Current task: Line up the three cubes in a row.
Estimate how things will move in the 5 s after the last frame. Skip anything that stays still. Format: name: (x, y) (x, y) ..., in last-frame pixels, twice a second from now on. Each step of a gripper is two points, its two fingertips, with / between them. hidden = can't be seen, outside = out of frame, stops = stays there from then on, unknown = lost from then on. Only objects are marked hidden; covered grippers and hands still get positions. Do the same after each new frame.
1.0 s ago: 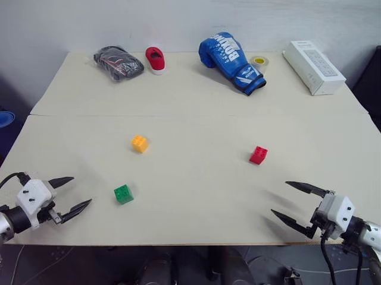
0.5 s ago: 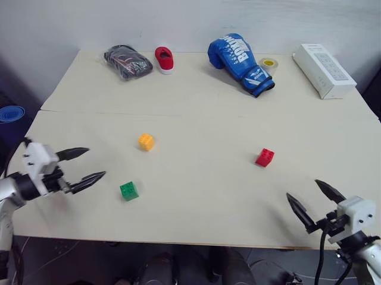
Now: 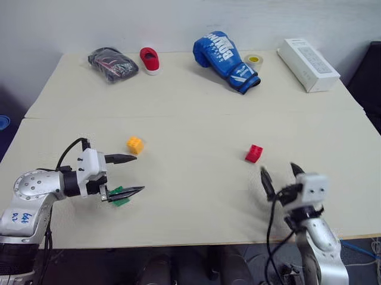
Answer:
red cube block: (254, 154) (256, 155) (247, 151) (232, 160) (226, 187) (225, 185) (224, 183) (226, 184) stops
green cube block: (120, 196) (121, 195) (120, 196) (120, 196) (122, 195) (122, 195) (122, 195) (151, 189) (179, 184) (200, 181) (197, 183)
orange cube block: (135, 145) (136, 144) (135, 144) (136, 144) (138, 144) (138, 144) (138, 144) (141, 143) stops
left gripper: (138, 158)/(145, 187) (138, 161)/(146, 189) (136, 163)/(144, 192) (139, 167)/(147, 197) (137, 176)/(142, 206) (90, 187)/(101, 211) (65, 194)/(79, 216) (116, 187)/(126, 205) (167, 179)/(173, 195) (198, 176)/(201, 190) (184, 178)/(186, 196)
right gripper: (291, 162)/(262, 166) (274, 142)/(250, 142) (254, 142)/(239, 144) (231, 151)/(223, 160) (219, 179)/(221, 196) (232, 171)/(232, 196) (241, 163)/(240, 197) (249, 165)/(246, 199) (256, 168)/(252, 201) (262, 171)/(256, 204) (262, 171)/(255, 204)

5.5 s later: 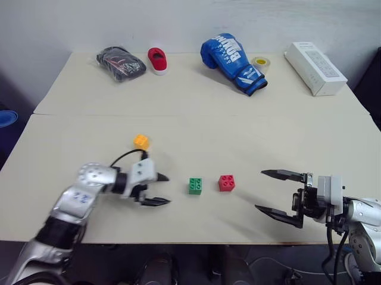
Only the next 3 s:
orange cube block: (142, 142) (142, 142) (142, 142) (142, 142) (126, 145) (151, 183) (155, 185)
left gripper: (170, 180)/(171, 201) (137, 159)/(148, 176) (117, 132)/(139, 144) (135, 134)/(150, 141) (126, 136)/(135, 147) (159, 177)/(157, 191) (164, 178)/(161, 192)
right gripper: (261, 172)/(254, 205) (259, 160)/(251, 192) (257, 144)/(245, 175) (259, 149)/(244, 177) (261, 154)/(245, 181) (259, 159)/(247, 188) (255, 156)/(243, 186)

